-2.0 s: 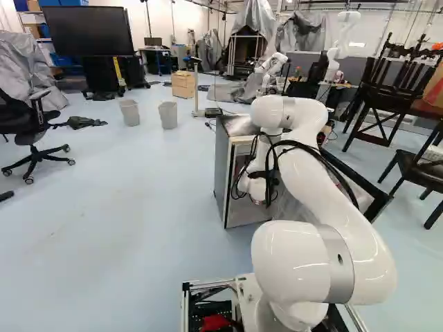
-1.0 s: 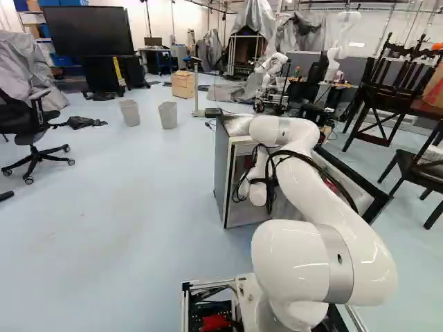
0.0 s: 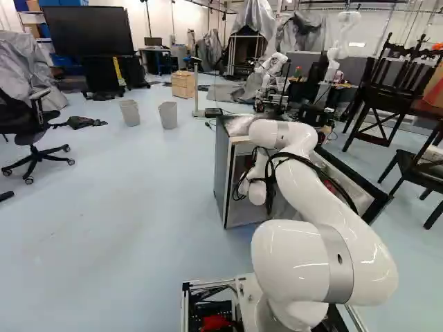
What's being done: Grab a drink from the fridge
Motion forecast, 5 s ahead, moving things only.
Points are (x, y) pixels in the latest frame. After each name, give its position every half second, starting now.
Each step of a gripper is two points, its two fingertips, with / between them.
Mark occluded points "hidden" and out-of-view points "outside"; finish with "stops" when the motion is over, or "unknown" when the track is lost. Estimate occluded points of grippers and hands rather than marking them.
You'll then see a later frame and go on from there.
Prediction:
robot's right gripper: (254, 167)/(273, 173) (255, 165)/(274, 171) (257, 164)/(276, 170) (257, 162)/(276, 169) (259, 162)/(277, 168) (262, 161)/(274, 166) (265, 162)/(272, 164) (265, 160)/(272, 162) (264, 163)/(271, 165) (262, 167)/(270, 170) (257, 172)/(264, 174)

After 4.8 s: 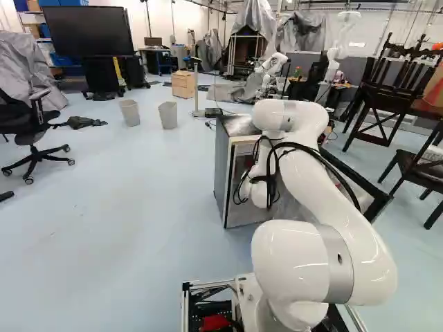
robot's right gripper: (260, 170)/(267, 172) (252, 173)/(260, 175) (250, 174)/(259, 176) (251, 171)/(259, 173) (252, 166)/(260, 168) (253, 164)/(262, 165) (254, 161)/(264, 162) (255, 155)/(265, 156) (256, 149)/(266, 150) (257, 144)/(267, 146) (258, 140)/(268, 141)

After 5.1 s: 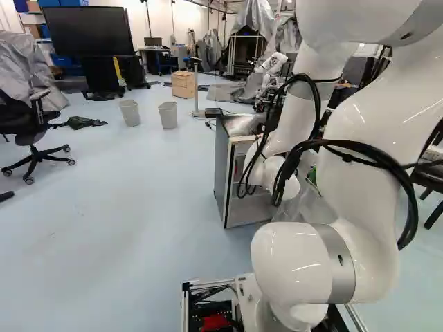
robot's right gripper: (258, 139)/(268, 140) (257, 134)/(268, 135) (257, 129)/(267, 130) (255, 129)/(265, 130) (254, 124)/(264, 126) (253, 121)/(263, 123) (252, 119)/(261, 121) (250, 121)/(259, 122) (249, 119)/(258, 121) (249, 121)/(258, 122) (245, 120)/(262, 123)

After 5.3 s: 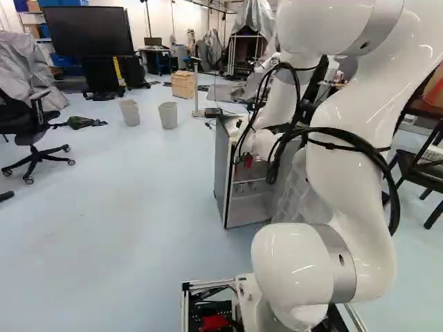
robot's right gripper: (242, 121)/(266, 125) (248, 129)/(274, 135) (271, 132)/(297, 143) (304, 119)/(333, 136) (317, 118)/(345, 137) (315, 122)/(339, 141) (313, 126)/(336, 146) (311, 131)/(336, 149) (318, 132)/(343, 151) (330, 129)/(355, 149) (337, 134)/(362, 155)

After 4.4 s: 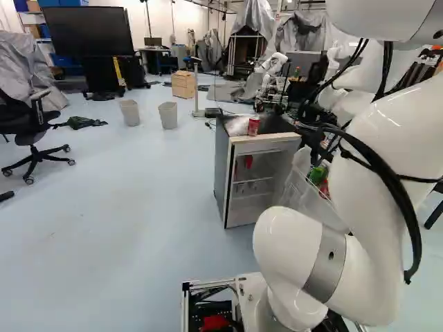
mini fridge door: (327, 199) (327, 199) (327, 199) (327, 199) (327, 199) (327, 199) (327, 199) (326, 199) (320, 200) (304, 201) (290, 202)
green soda can: (317, 174) (317, 174) (317, 174) (317, 174) (317, 174) (317, 174) (317, 174) (317, 174) (312, 173) (301, 172) (292, 169)
red soda can: (329, 189) (329, 189) (329, 189) (329, 189) (329, 189) (329, 189) (329, 189) (328, 189) (322, 188) (304, 185) (289, 180)
robot's right gripper: (328, 129)/(353, 149) (335, 132)/(360, 154) (342, 140)/(366, 162) (349, 149)/(373, 172) (346, 156)/(369, 179) (343, 161)/(365, 184) (340, 163)/(362, 185) (336, 166)/(359, 188) (332, 169)/(356, 191) (328, 172)/(353, 194) (326, 175)/(353, 198)

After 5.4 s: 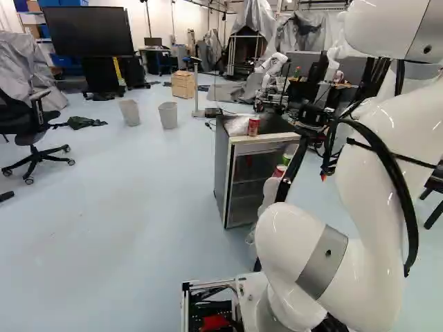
mini fridge door: (280, 201) (275, 198) (270, 196) (269, 195) (269, 195) (269, 195) (269, 195) (268, 195) (267, 193) (266, 191) (264, 190)
robot's right gripper: (323, 181)/(354, 202) (319, 188)/(354, 205) (314, 195)/(352, 205) (305, 195)/(341, 197) (292, 190)/(324, 185) (281, 188)/(311, 180) (273, 185)/(301, 176) (266, 181)/(292, 171) (260, 178)/(284, 167) (255, 175)/(278, 163) (251, 172)/(274, 160)

